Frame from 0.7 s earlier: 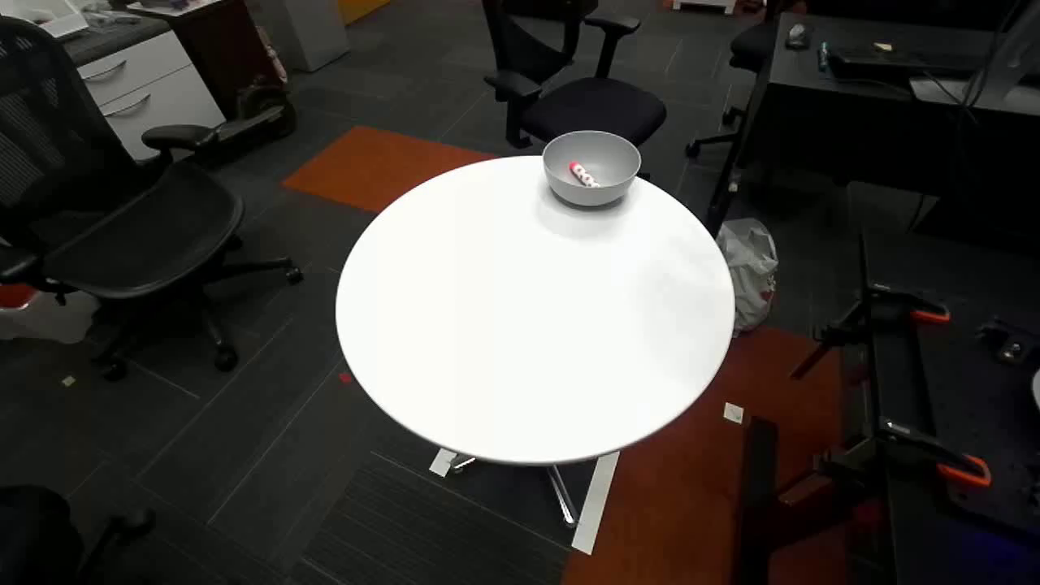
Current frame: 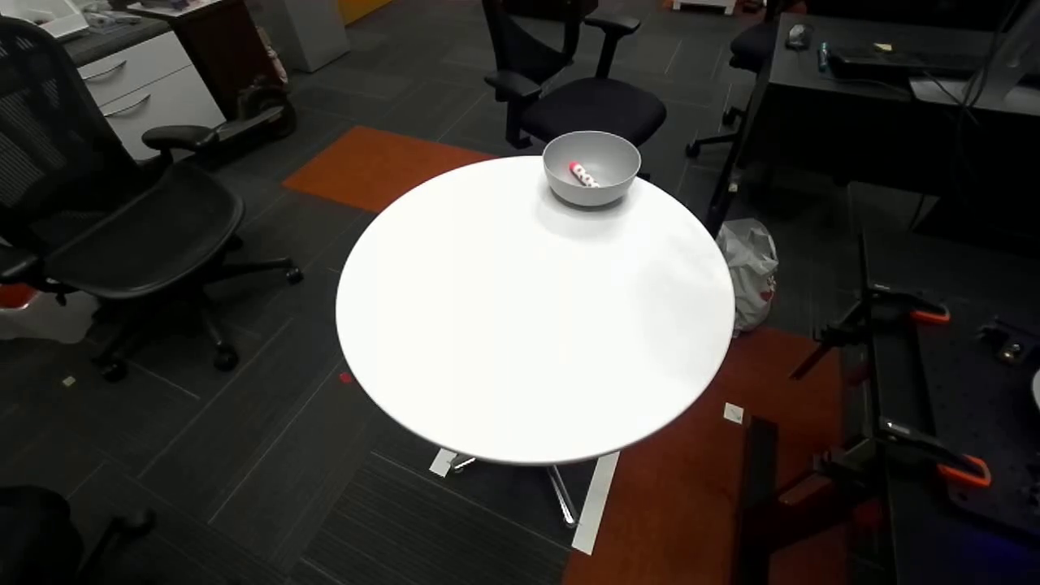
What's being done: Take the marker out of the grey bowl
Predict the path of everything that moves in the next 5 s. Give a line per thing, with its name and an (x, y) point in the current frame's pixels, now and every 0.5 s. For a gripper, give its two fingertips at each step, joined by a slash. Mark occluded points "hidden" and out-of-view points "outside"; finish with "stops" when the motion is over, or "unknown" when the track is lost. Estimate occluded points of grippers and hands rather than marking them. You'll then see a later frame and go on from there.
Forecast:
white marker with red cap: (587, 179) (587, 179) (587, 179) (587, 179) (587, 179) (587, 179) (587, 179) (587, 179) (587, 179) (587, 176) (585, 143)
gripper: outside (700, 18)/(660, 48) (640, 87)/(594, 111) (623, 123)/(576, 138) (623, 136)/(578, 150) (618, 149)/(574, 163) (613, 156)/(570, 170) (609, 164)/(566, 178) (603, 177)/(574, 188) (594, 179)/(585, 182) (586, 136)/(576, 139)

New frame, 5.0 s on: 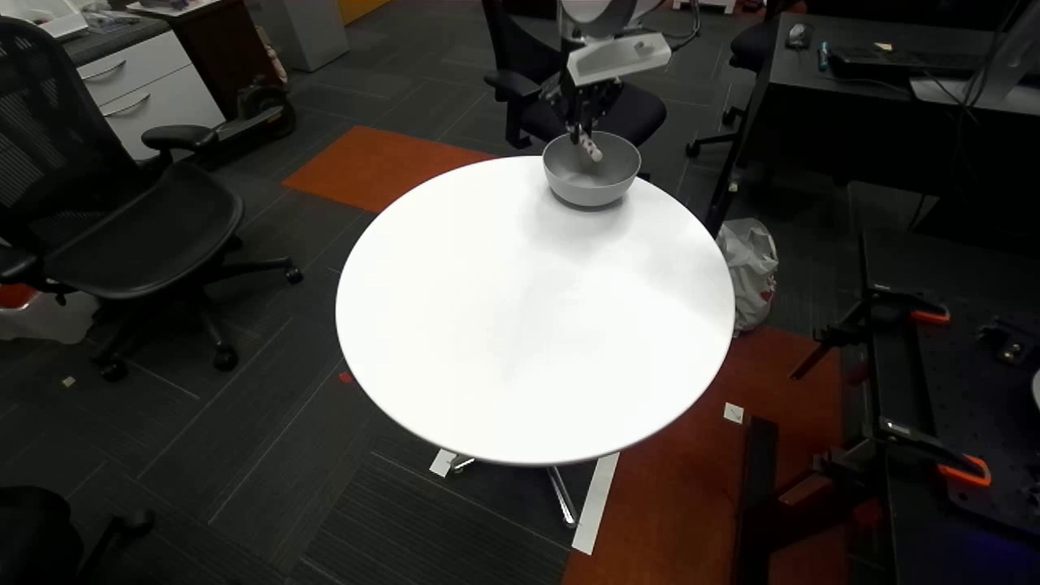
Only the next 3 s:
white marker with red cap: (585, 143) (603, 161) (622, 180) (639, 199) (636, 233) (634, 266) (632, 291)
gripper: (586, 136)/(576, 139) (591, 95)/(580, 99) (612, 129)/(600, 135) (634, 197)/(623, 204) (636, 258)/(626, 265) (635, 278)/(625, 284) (633, 279)/(614, 291)

